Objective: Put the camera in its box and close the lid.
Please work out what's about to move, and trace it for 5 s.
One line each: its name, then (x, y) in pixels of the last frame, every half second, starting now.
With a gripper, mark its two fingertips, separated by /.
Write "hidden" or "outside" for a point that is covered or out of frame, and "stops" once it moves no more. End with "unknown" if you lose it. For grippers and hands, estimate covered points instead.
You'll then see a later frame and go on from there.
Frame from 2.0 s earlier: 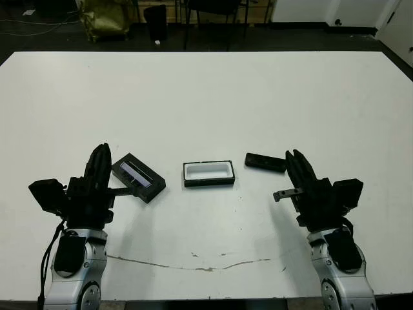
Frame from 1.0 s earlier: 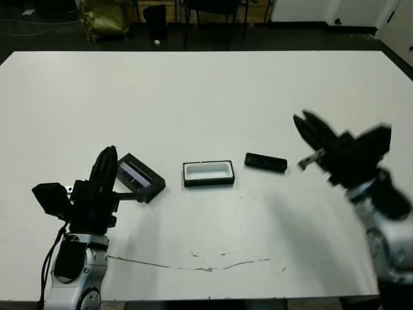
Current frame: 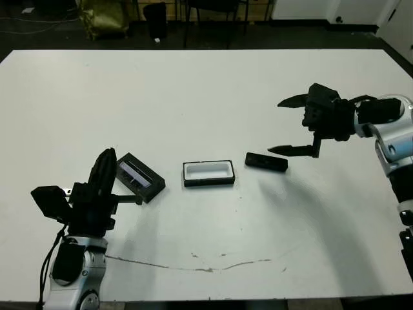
small black camera: (266, 163) (266, 163) (266, 163) (266, 163) (266, 162) (266, 159) (266, 155) (255, 152) (221, 147) (209, 152) (210, 153)
right gripper: (267, 150)/(277, 106) (270, 162)/(277, 123) (269, 169)/(274, 130) (266, 174)/(270, 137) (261, 176)/(267, 144) (261, 165)/(266, 150) (262, 162)/(265, 148) (252, 159)/(254, 145) (221, 155)/(220, 139) (208, 160)/(207, 144) (209, 161)/(208, 144)

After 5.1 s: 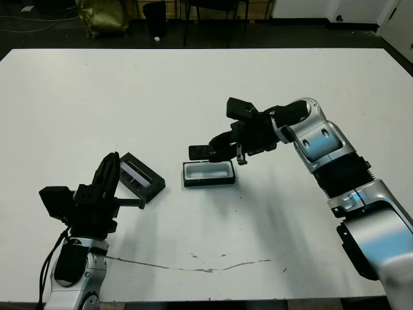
small black camera: (210, 152) (211, 158) (212, 164) (211, 167) (209, 167) (208, 168) stops
left gripper: (117, 152)/(112, 153) (118, 153)/(112, 154) (119, 154)/(113, 155) (120, 154)/(114, 155) (121, 154)/(115, 155) (121, 154)/(116, 156) (121, 156)/(116, 157) (121, 156)/(116, 157) stops
right gripper: (210, 160)/(208, 144) (211, 166)/(209, 150) (212, 171)/(210, 155) (211, 174)/(209, 158) (210, 175)/(208, 159) (208, 175)/(206, 159) (207, 177)/(205, 158) (206, 182)/(203, 150) (206, 187)/(201, 144) (202, 171)/(204, 127) (213, 129)/(228, 98)

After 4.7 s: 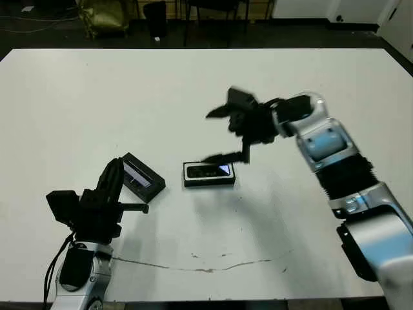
left gripper: (121, 158)/(116, 159) (122, 160)/(117, 161) (121, 137)/(116, 136) (121, 114)/(116, 110) (123, 118)/(122, 109) (128, 162)/(139, 143) (124, 190)/(144, 162) (112, 191)/(139, 159) (110, 192)/(143, 160) (115, 192)/(145, 162) (116, 191)/(146, 162)
right gripper: (201, 161)/(205, 117) (221, 107)/(243, 85) (252, 129)/(269, 115) (283, 152)/(294, 146) (303, 166)/(310, 165) (305, 167)/(312, 166) (305, 169)/(312, 168) (302, 172)/(308, 170) (299, 173)/(306, 172) stops

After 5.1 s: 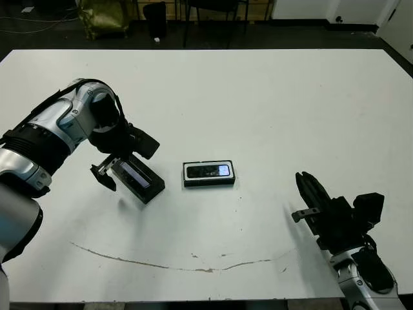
black box lid with purple stripe: (137, 178) (137, 178) (137, 178) (142, 178) (149, 179) (151, 177) (142, 168) (147, 149) (175, 141) (180, 155) (187, 159)
left gripper: (116, 191)/(146, 162) (121, 193)/(149, 168) (117, 192)/(148, 168) (121, 189)/(145, 167) (126, 186)/(142, 166) (128, 187)/(137, 167) (118, 185)/(123, 163) (126, 171)/(127, 147) (157, 167)/(154, 143) (163, 182)/(161, 159) (170, 185)/(167, 162)
right gripper: (297, 172)/(303, 172) (296, 175)/(303, 174) (295, 178)/(301, 176) (294, 179)/(300, 178) (294, 180)/(300, 178) (292, 181)/(299, 180) (289, 183)/(295, 182) (286, 184)/(292, 183) (286, 183)/(292, 182) stops

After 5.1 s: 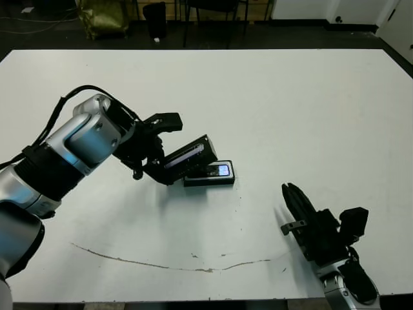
black box lid with purple stripe: (188, 159) (190, 163) (193, 164) (195, 165) (199, 166) (204, 166) (208, 167) (211, 168) stops
left gripper: (171, 185)/(168, 161) (173, 188)/(171, 165) (175, 187)/(174, 165) (177, 187)/(177, 165) (179, 187)/(180, 164) (183, 187)/(185, 164) (187, 187)/(189, 164) (190, 188)/(192, 164) (191, 189)/(194, 164) (194, 190)/(197, 165) (199, 192)/(206, 164)

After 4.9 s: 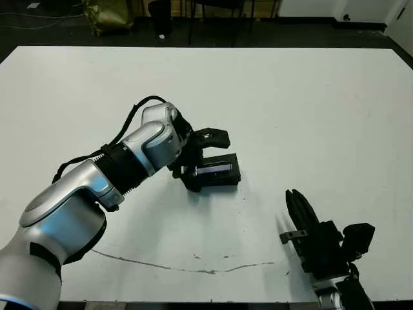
left gripper: (199, 192)/(205, 165) (202, 191)/(212, 163) (210, 200)/(221, 160) (214, 200)/(222, 159) (218, 198)/(222, 156) (223, 196)/(222, 153) (226, 190)/(225, 147) (229, 190)/(225, 148) (233, 192)/(227, 152) (237, 186)/(228, 147) (243, 179)/(230, 143)

